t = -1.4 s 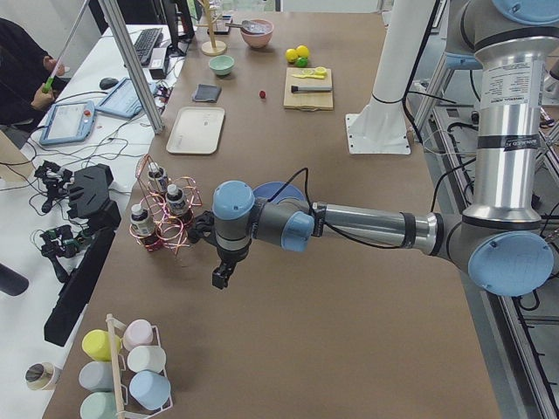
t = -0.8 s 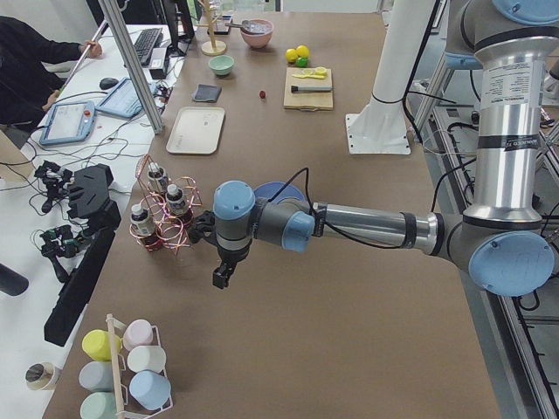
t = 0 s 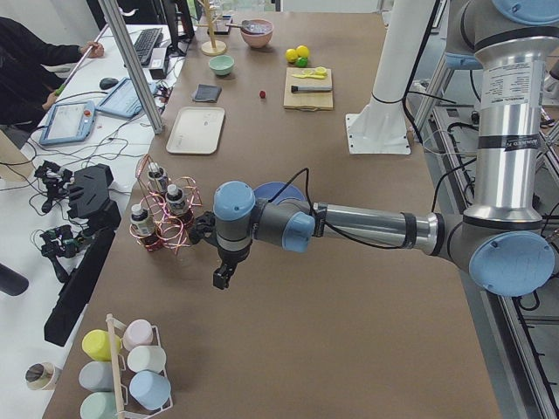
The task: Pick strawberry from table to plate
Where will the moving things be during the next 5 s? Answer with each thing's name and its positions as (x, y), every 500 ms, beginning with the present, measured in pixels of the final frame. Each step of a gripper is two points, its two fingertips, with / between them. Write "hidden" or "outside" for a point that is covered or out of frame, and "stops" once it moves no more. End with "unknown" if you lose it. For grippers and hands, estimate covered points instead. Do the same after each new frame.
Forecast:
blue plate: (276, 203) (276, 203) (276, 203) (276, 203) (276, 203) (276, 203) (276, 203) (276, 203) (276, 203) (276, 195) (276, 177)
robot's left gripper: (225, 285)/(242, 259) (224, 284)/(241, 259) (224, 285)/(241, 259) (224, 284)/(241, 259) (220, 274)/(239, 251) (219, 271)/(239, 249) (217, 257)/(235, 235) (238, 238)/(250, 215) (260, 239)/(268, 217) (266, 243)/(271, 228) (274, 225)/(274, 224)
robot's right gripper: (274, 7)/(275, 1) (274, 7)/(275, 1) (274, 7)/(275, 0) (273, 6)/(274, 0) (273, 6)/outside (272, 6)/outside (269, 5)/outside (266, 13)/(267, 7) (265, 20)/(266, 14) (264, 25)/(266, 19) (264, 25)/(266, 20)

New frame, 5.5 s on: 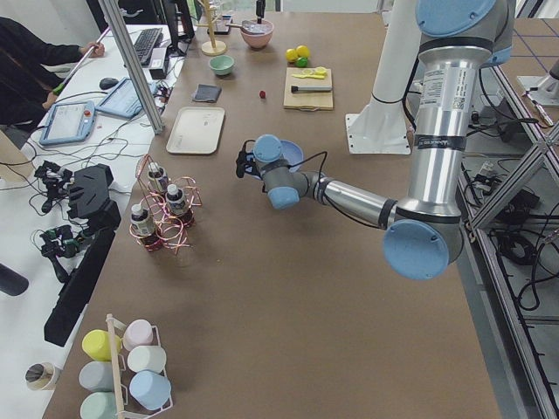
blue plate: (276, 159) (274, 136) (281, 131) (286, 126) stops
red strawberry: (262, 94) (262, 94) (262, 94) (262, 94) (262, 94) (262, 94) (262, 94) (263, 94) (264, 94) (269, 98) (287, 118)
robot's left gripper: (269, 185)/(269, 183) (273, 146)/(273, 145) (286, 139)/(286, 138) (286, 143)/(286, 142) (282, 148)/(282, 138) (278, 151)/(280, 133) (275, 154)/(277, 136) (259, 159)/(264, 142) (248, 160)/(254, 143) (232, 169)/(242, 152) (220, 179)/(230, 160)
robot's right gripper: (260, 27)/(263, 22) (258, 42)/(261, 35) (258, 57)/(262, 50) (261, 72)/(265, 64) (261, 86)/(266, 78) (260, 96)/(264, 87) (262, 98)/(264, 92) (260, 94)/(261, 92) (259, 87)/(260, 86) (268, 100)/(269, 98) (288, 120)/(288, 118)

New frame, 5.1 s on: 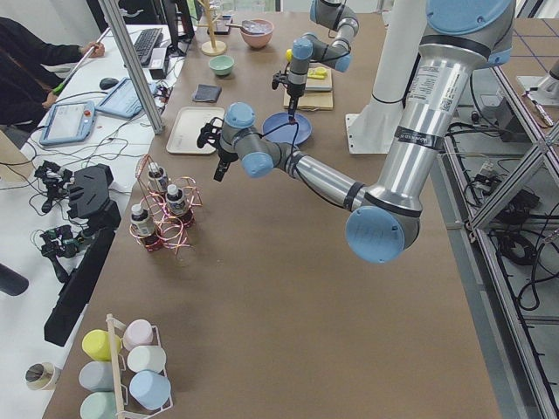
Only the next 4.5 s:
robot's left gripper: (219, 180)/(228, 161) (219, 189)/(228, 170) (219, 194)/(227, 174) (218, 193)/(227, 173) (214, 198)/(223, 178) (205, 227)/(219, 205) (210, 258)/(227, 234) (218, 276)/(235, 251) (223, 285)/(239, 259) (220, 288)/(236, 262)
robot's right gripper: (290, 122)/(291, 120) (290, 128)/(291, 126) (289, 129)/(290, 127) (287, 130)/(290, 122) (275, 106)/(280, 97) (265, 57)/(266, 48) (266, 23)/(265, 14) (278, 11)/(277, 5) stops

